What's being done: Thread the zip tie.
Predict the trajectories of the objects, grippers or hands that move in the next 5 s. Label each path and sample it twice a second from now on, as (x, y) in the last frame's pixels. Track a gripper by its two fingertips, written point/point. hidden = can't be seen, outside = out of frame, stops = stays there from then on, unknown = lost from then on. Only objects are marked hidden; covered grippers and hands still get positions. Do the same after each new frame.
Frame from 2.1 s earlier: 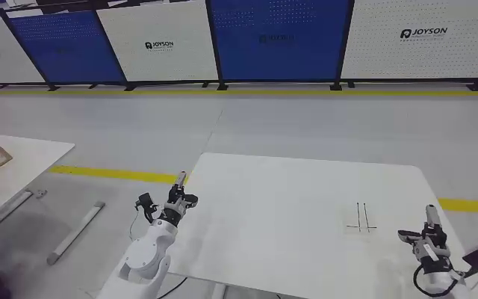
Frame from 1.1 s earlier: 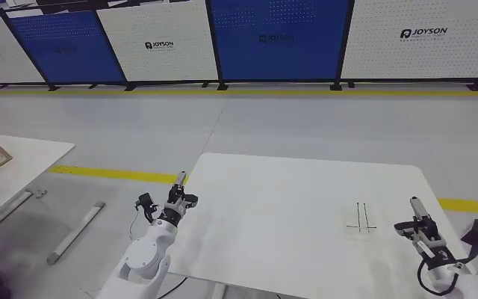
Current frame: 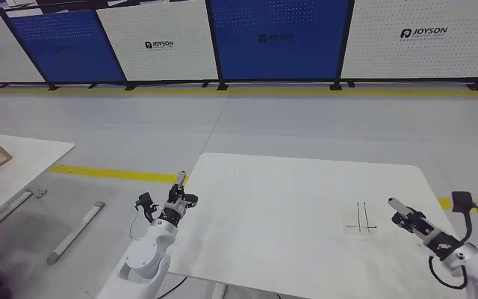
robot's right gripper: (390, 200)/(396, 212) (378, 202)/(386, 213) (388, 204)/(393, 215) (373, 204)/(382, 220) (377, 204)/(391, 223) (372, 203)/(385, 230) (373, 205)/(391, 226) (370, 208)/(394, 228) (368, 215)/(391, 237) (368, 212)/(389, 234) (364, 209)/(389, 234)

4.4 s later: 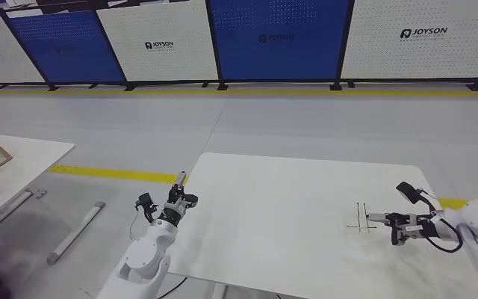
black zip tie: (361, 226) (361, 226) (361, 226) (361, 226) (361, 226) (362, 227) (362, 227) (364, 225) (366, 221) (367, 219) (365, 216)
robot's right gripper: (368, 216)/(391, 238) (365, 209)/(389, 234) (365, 211)/(389, 235) (367, 219)/(385, 236) (369, 221)/(381, 232) (368, 222)/(380, 232) (372, 224)/(376, 228) (376, 222)/(376, 223) (383, 218)/(383, 218) (383, 218)/(383, 218) (381, 210)/(381, 210)

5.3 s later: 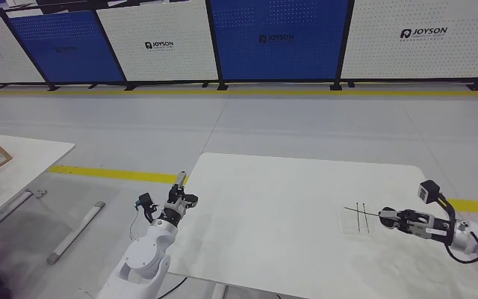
black zip tie: (361, 212) (361, 212) (352, 210) (343, 208) (343, 208) (341, 201) (334, 200) (327, 199) (321, 198) (317, 194) (313, 193)
robot's left gripper: (192, 196)/(183, 170) (192, 196)/(183, 170) (192, 196)/(183, 170) (192, 196)/(183, 170) (192, 196)/(183, 170) (192, 196)/(183, 170) (192, 196)/(183, 170) (205, 202)/(194, 172) (211, 209)/(201, 176) stops
robot's right gripper: (378, 214)/(378, 214) (378, 214)/(378, 214) (371, 210)/(371, 210) (358, 208)/(358, 208) (358, 208)/(358, 208) (355, 202)/(356, 202) (348, 206)/(348, 206) (338, 198)/(338, 198) (335, 199)/(335, 199) (330, 194)/(330, 194) (327, 194)/(327, 193)

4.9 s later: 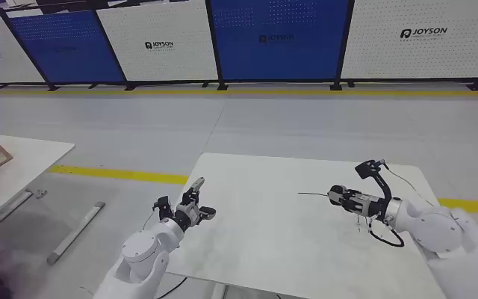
black zip tie: (314, 194) (310, 188) (307, 183) (303, 177) (290, 180) (289, 187) (289, 186) (284, 188) (279, 189) (274, 194) (275, 195)
robot's right gripper: (327, 194)/(327, 193) (322, 183)/(322, 182) (316, 179)/(316, 178) (314, 178)/(315, 178) (299, 182)/(299, 182) (299, 187)/(299, 187) (299, 185)/(300, 184) (292, 191)/(292, 190) (291, 191)/(291, 190) (286, 197)/(286, 196) (286, 197)/(287, 196)

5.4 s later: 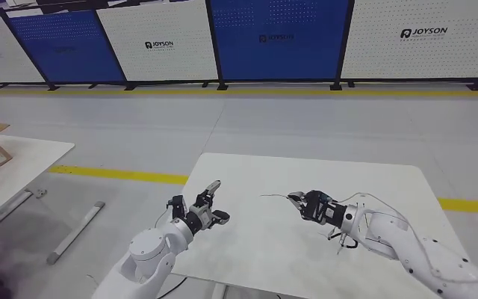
black zip tie: (275, 195) (268, 200) (264, 203) (264, 203) (261, 204) (255, 206) stops
robot's left gripper: (225, 214)/(218, 179) (232, 234)/(227, 196) (239, 231)/(232, 190) (249, 229)/(240, 186) (252, 232)/(243, 189) (258, 230)/(245, 187) (262, 226)/(251, 188) (262, 215)/(257, 199) (264, 214)/(260, 200) (262, 207)/(262, 207) (260, 208)/(260, 208)
robot's right gripper: (286, 197)/(287, 196) (278, 201)/(278, 200) (273, 204)/(273, 203) (273, 204)/(273, 203) (267, 206)/(267, 205) (265, 207)/(265, 206) (265, 207)/(265, 206) (265, 207)/(265, 206) (265, 207)/(265, 206) (264, 207)/(265, 206) (270, 214)/(282, 183)

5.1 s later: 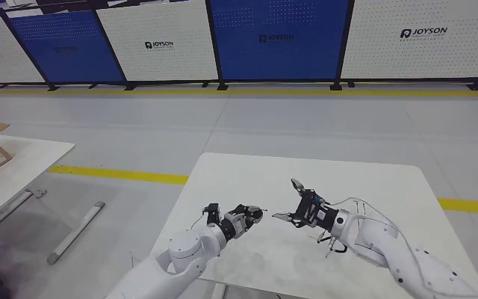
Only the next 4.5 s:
black zip tie: (253, 208) (252, 208) (251, 209) (251, 210) (253, 212) (255, 213) (257, 213) (260, 213) stops
robot's left gripper: (259, 207)/(259, 206) (258, 209)/(258, 209) (257, 208)/(257, 207) (257, 208)/(257, 207) (261, 211)/(262, 211) (261, 211)/(261, 211) (263, 208)/(263, 208) (267, 212)/(267, 212) stops
robot's right gripper: (273, 216)/(290, 180) (272, 218)/(295, 184) (292, 195)/(307, 192) (296, 201)/(305, 206) (285, 209)/(292, 219) (283, 208)/(289, 221) (286, 207)/(284, 224) (284, 208)/(282, 226) (283, 206)/(280, 224) (276, 208)/(277, 224)

